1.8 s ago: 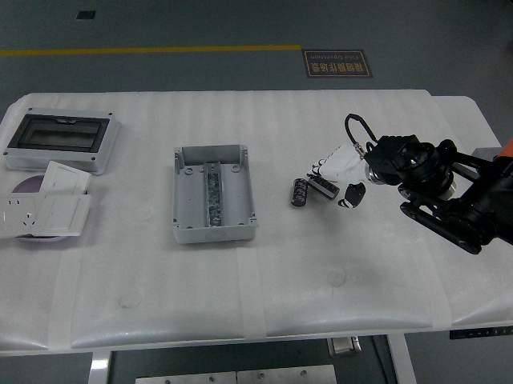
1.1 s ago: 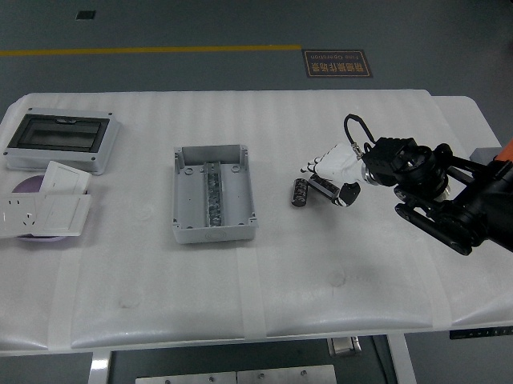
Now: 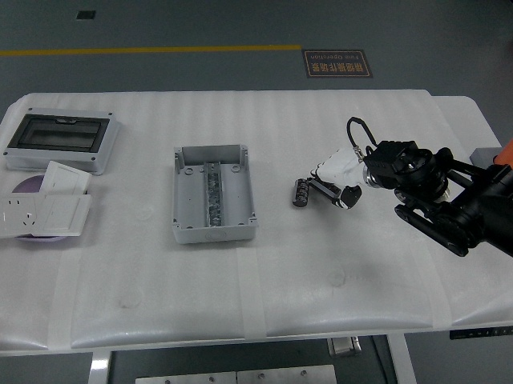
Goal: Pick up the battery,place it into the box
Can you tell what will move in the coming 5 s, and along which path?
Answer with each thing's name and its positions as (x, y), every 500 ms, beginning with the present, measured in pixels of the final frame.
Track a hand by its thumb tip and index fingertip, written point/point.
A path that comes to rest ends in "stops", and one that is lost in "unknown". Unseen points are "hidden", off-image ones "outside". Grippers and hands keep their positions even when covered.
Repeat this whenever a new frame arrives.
long dark cylindrical battery: (323, 188) (285, 174) (219, 173) (194, 184) (209, 199) (214, 204) stops
short black cylindrical battery: (301, 193) (300, 193) hidden (300, 193) (300, 193) (300, 193) (300, 193) (300, 193) (300, 193) (297, 191) (249, 154)
white and black robot hand: (333, 202)/(308, 178) (293, 190)/(269, 161) (224, 193)/(201, 154) (199, 205)/(179, 164) (221, 205)/(207, 156) (272, 199)/(265, 146) (301, 214)/(294, 166) (301, 214)/(297, 167) (297, 211)/(302, 178) (292, 203)/(299, 176) (244, 170)/(252, 138)

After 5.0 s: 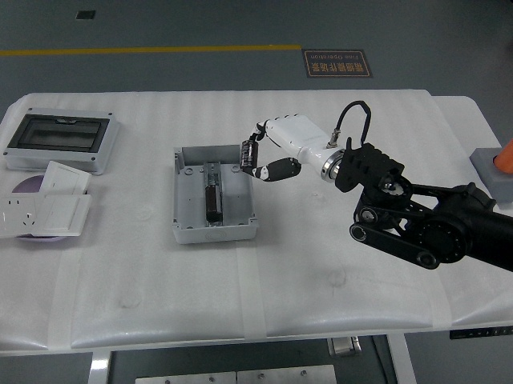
short black cylindrical battery: (249, 154) (239, 166) (235, 195) (242, 195) stops
white and black robot hand: (244, 170)/(252, 138) (234, 181)/(241, 149) (235, 192)/(232, 158) (275, 159)/(279, 125) (364, 114)/(381, 84) (430, 90)/(454, 67) (449, 79)/(476, 60) (453, 68)/(478, 49) (465, 61)/(488, 43) (477, 59)/(499, 42) (483, 58)/(505, 42)

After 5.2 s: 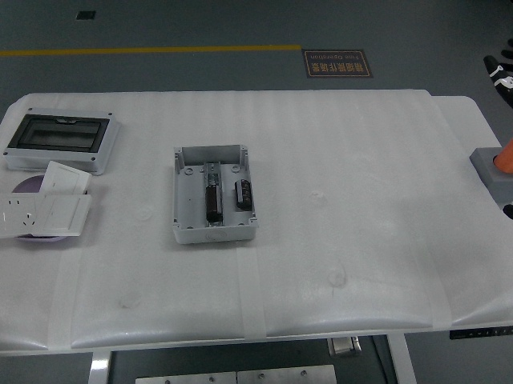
long dark cylindrical battery: (214, 204) (214, 204) (214, 204) (246, 200) (294, 195) stops
short black cylindrical battery: (244, 194) (244, 194) (265, 188) (308, 187) (323, 197) stops
white and black robot hand: (487, 58)/(508, 42) (487, 58)/(509, 43) (492, 56)/(511, 41) (492, 60)/(511, 46) (472, 72)/(494, 55) (432, 90)/(453, 68) (367, 142)/(383, 114) (323, 187)/(334, 151) (313, 203)/(322, 165) (312, 211)/(317, 173) (310, 211)/(317, 178)
human hand on the left: outside (44, 47)/(52, 64) (199, 162)/(190, 175) (257, 208)/(235, 208) (239, 164)/(223, 168) (72, 59)/(64, 71) outside outside outside outside outside
human hand on the right: outside (119, 46)/(130, 54) (250, 172)/(256, 188) (301, 174)/(306, 186) (248, 155)/(256, 170) (75, 77)/(83, 89) outside outside outside outside outside

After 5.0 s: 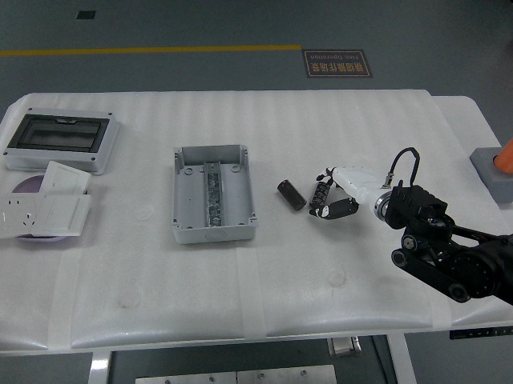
short black cylindrical battery: (320, 196) (320, 198) (289, 175) (242, 169) (225, 196) (216, 214) stops
white and black robot hand: (310, 211)/(317, 178) (309, 210)/(314, 184) (280, 189)/(282, 160) (232, 184)/(233, 150) (216, 209)/(215, 170) (235, 207)/(230, 157) (272, 197)/(251, 151) (281, 200)/(261, 162) (289, 206)/(269, 170) (294, 213)/(276, 178) (296, 219)/(278, 183)

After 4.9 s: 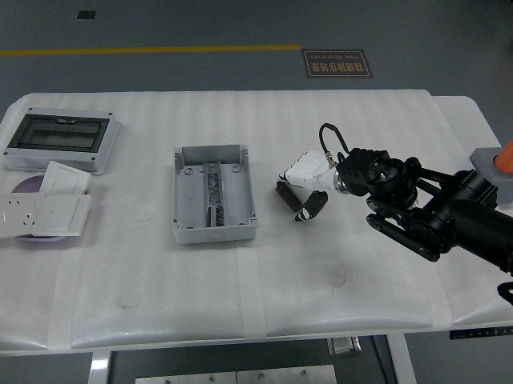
long dark cylindrical battery: (290, 196) (289, 197) (289, 196) (293, 190) (252, 145) (226, 147) (230, 181) (240, 187) stops
white and black robot hand: (296, 219)/(278, 183) (296, 216)/(278, 180) (294, 216)/(279, 182) (297, 207)/(282, 177) (252, 166)/(244, 127) (223, 169)/(218, 128) (222, 189)/(219, 142) (240, 164)/(252, 112) (318, 93)/(349, 44) (396, 70)/(439, 22) (453, 62)/(489, 24)

